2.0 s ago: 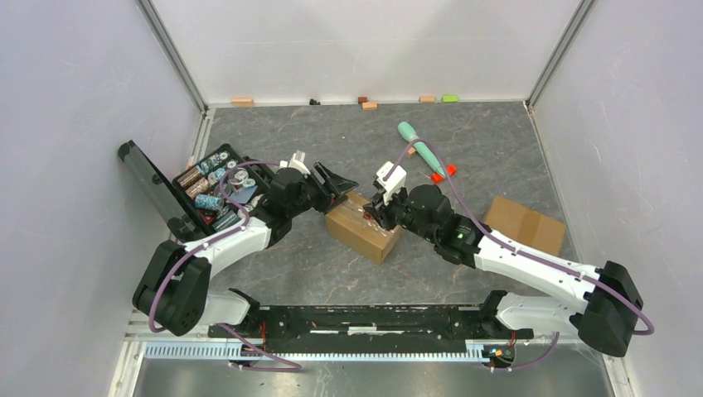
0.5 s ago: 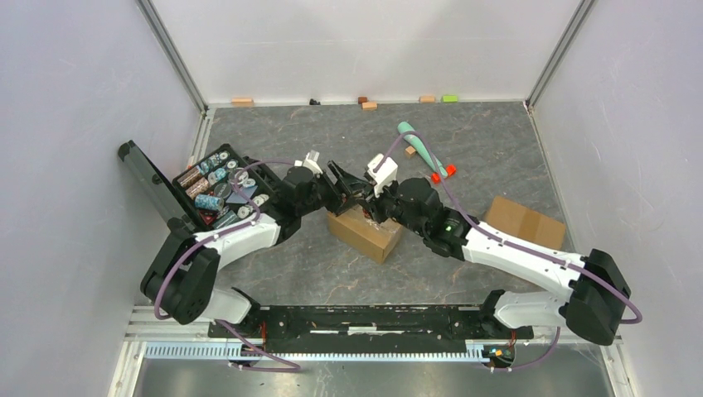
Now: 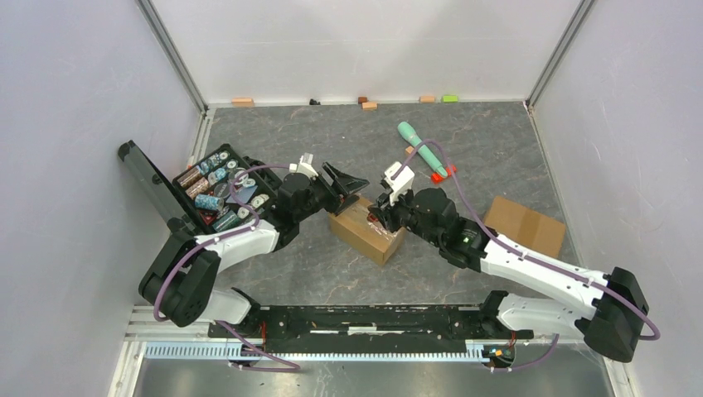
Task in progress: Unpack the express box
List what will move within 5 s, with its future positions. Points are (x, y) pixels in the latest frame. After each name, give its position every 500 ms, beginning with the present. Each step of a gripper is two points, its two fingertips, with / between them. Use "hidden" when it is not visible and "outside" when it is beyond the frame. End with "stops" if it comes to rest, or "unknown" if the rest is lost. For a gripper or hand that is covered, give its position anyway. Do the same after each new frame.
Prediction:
small taped cardboard box: (367, 230) (369, 232) (370, 232) (370, 231) (366, 225) (361, 220) (356, 215) (355, 214) (358, 216) stops
robot's left gripper: (357, 195)/(366, 181) (357, 194)/(367, 180) (358, 194)/(367, 180) (358, 194)/(367, 179) (325, 201)/(338, 185) (316, 162)/(333, 148) (347, 182)/(361, 170) (341, 181)/(354, 166) (341, 181)/(354, 166) (343, 180)/(356, 165) (332, 185)/(349, 171)
robot's right gripper: (371, 205)/(376, 200) (376, 208)/(381, 204) (380, 209)/(385, 205) (382, 215)/(386, 210) (372, 205)/(377, 200) (356, 196)/(360, 191) (355, 196)/(359, 191) (362, 198)/(367, 193) (370, 202)/(375, 198) (375, 204)/(380, 200) (378, 206)/(383, 202)

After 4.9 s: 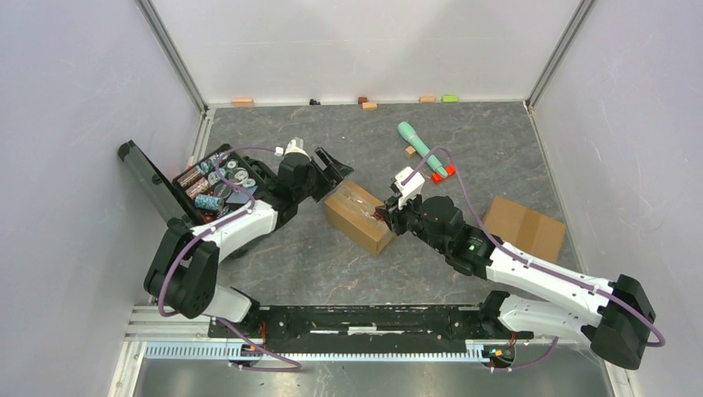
red and black utility knife: (383, 216) (379, 214) (376, 213) (380, 214) (383, 215) (386, 217) (392, 220) (396, 222) (397, 223) stops
robot's left gripper: (335, 183)/(351, 169) (349, 182)/(367, 171) (361, 191)/(375, 180) (362, 192)/(377, 179) (364, 192)/(378, 179) (364, 190)/(377, 177) stops
robot's right gripper: (378, 206)/(383, 202) (370, 204)/(375, 200) (370, 203)/(375, 199) (376, 205)/(381, 201) (379, 205)/(384, 201) (381, 206)/(386, 202) (389, 214)/(394, 211) (389, 215)/(394, 211) (393, 216)/(398, 212) (396, 219)/(401, 215) (400, 224)/(405, 220)

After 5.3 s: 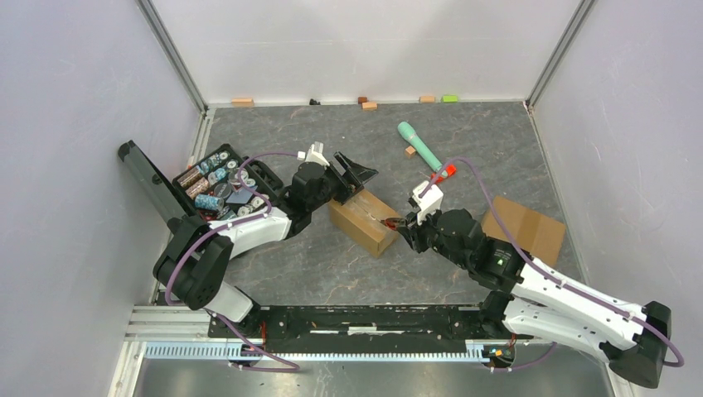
small taped cardboard box: (365, 222) (364, 219) (364, 219) (364, 219) (364, 219) (364, 219) (364, 219) (359, 220) (351, 222) stops
red and black utility knife: (402, 227) (400, 226) (403, 228) (407, 231) (409, 233) (415, 229) (425, 220) (414, 224) (385, 238) (386, 224) (414, 186)
robot's left gripper: (361, 186)/(374, 173) (358, 184)/(371, 170) (357, 184)/(370, 170) (357, 184)/(370, 170) (357, 184)/(370, 170) (358, 184)/(370, 170) (356, 180)/(372, 168) (314, 196)/(335, 186) (332, 204)/(355, 193) (369, 166)/(392, 160) (352, 221)/(376, 222)
robot's right gripper: (399, 226)/(404, 222) (398, 224)/(403, 221) (404, 231)/(409, 227) (408, 234)/(413, 230) (410, 235)/(415, 231) (417, 242)/(422, 238) (438, 240)/(444, 236) (417, 216)/(422, 213) (391, 250)/(395, 246) (390, 240)/(395, 235) (424, 195)/(430, 193)

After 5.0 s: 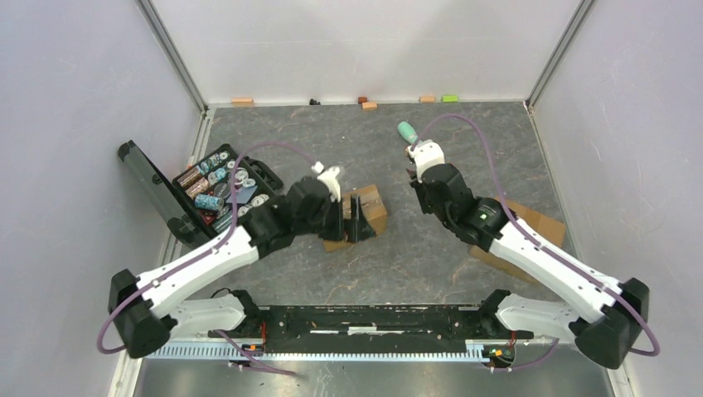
small taped cardboard box: (354, 217) (350, 212) (342, 202) stops
red and black utility knife: (416, 182) (380, 182) (381, 209) (385, 202) (372, 191) (361, 184) (362, 196) (362, 205) (360, 207) (360, 209) (362, 212)
robot's left gripper: (350, 230)/(374, 232) (327, 250)/(351, 245) (304, 224)/(324, 213) (304, 194)/(325, 184) (330, 209)/(351, 202) (332, 214)/(353, 204) (316, 198)/(339, 189) (318, 201)/(340, 193) stops
robot's right gripper: (421, 190)/(427, 187) (387, 183)/(391, 178) (386, 215)/(390, 210) (390, 210)/(396, 207) (387, 188)/(393, 185) (371, 191)/(376, 187) (371, 203)/(376, 199) (369, 212)/(374, 208) (371, 218)/(376, 214) (376, 225)/(381, 221) (380, 231)/(384, 226)

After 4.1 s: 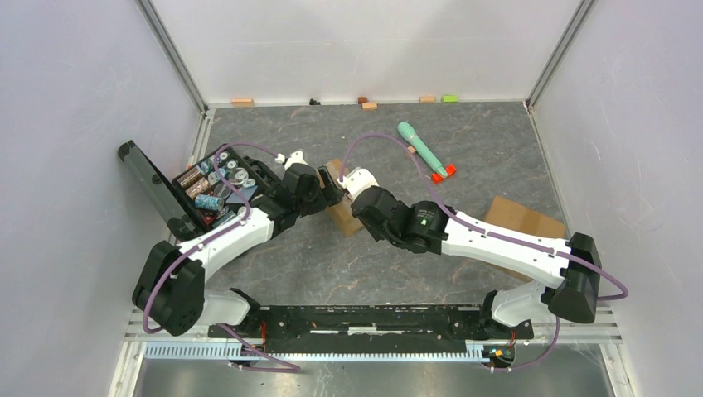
red and black utility knife: (359, 207) (361, 210) (362, 213) (362, 213) (362, 213) (362, 213) (362, 213) (362, 213) (374, 215) (389, 217) (394, 226)
robot's left gripper: (319, 202)/(340, 193) (319, 202)/(340, 193) (320, 202)/(343, 194) (339, 203)/(359, 194) (341, 204)/(360, 193) (329, 216)/(350, 202) (336, 218)/(354, 201) (340, 220)/(359, 203) (340, 219)/(357, 204) (342, 218)/(357, 204) (333, 189)/(354, 187)
robot's right gripper: (372, 219)/(377, 215) (378, 227)/(384, 223) (380, 231)/(385, 226) (380, 231)/(385, 227) (380, 231)/(385, 227) (380, 231)/(385, 227) (380, 231)/(385, 227) (380, 232)/(385, 227) (382, 230)/(387, 226) (394, 226)/(399, 222) (396, 235)/(400, 230)

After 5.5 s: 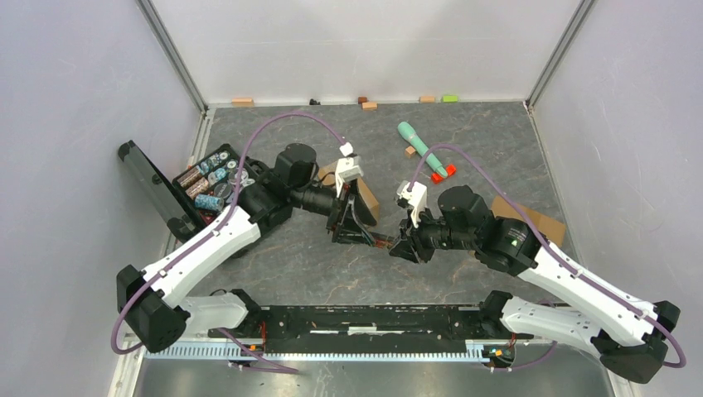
small taped cardboard box: (349, 197) (349, 197) (349, 197) (349, 197) (349, 197) (349, 197) (349, 197) (344, 207) (339, 218) stops
red and black utility knife: (390, 243) (389, 253) (388, 260) (387, 268) (393, 259) (401, 246) stops
robot's left gripper: (376, 224)/(376, 242) (381, 244)/(379, 258) (380, 259)/(380, 260) (379, 262)/(379, 263) (377, 220)/(381, 228) (325, 162)/(351, 169) (327, 153)/(351, 161) (322, 172)/(347, 172) (310, 190)/(335, 184) (309, 194)/(334, 187) (311, 196)/(336, 188)
robot's right gripper: (390, 250)/(393, 245) (389, 259)/(391, 253) (380, 266)/(392, 239) (383, 271)/(387, 260) (393, 258)/(395, 256) (402, 245)/(404, 245) (400, 240)/(402, 241) (405, 244)/(407, 244) stops

